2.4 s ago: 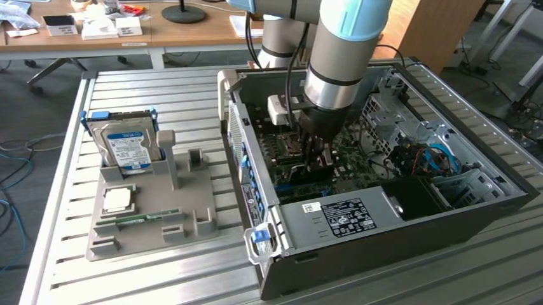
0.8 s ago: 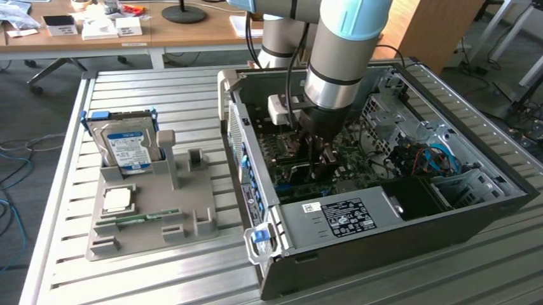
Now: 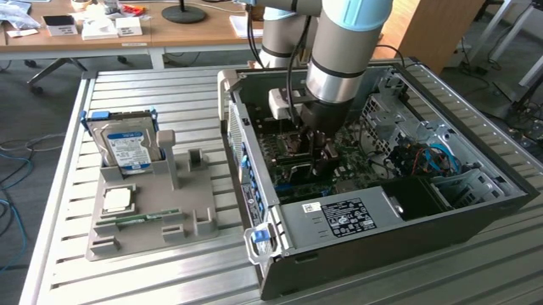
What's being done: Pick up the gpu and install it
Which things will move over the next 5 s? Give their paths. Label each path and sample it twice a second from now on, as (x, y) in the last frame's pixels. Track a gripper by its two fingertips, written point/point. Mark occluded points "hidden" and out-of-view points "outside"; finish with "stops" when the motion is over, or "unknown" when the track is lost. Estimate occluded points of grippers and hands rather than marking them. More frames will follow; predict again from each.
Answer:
gripper: (304, 155)/(313, 178) (305, 150)/(315, 174) (306, 145)/(316, 169) (307, 141)/(318, 165) (308, 137)/(319, 161) (309, 134)/(320, 159) (309, 133)/(320, 157) (310, 131)/(321, 155) stops

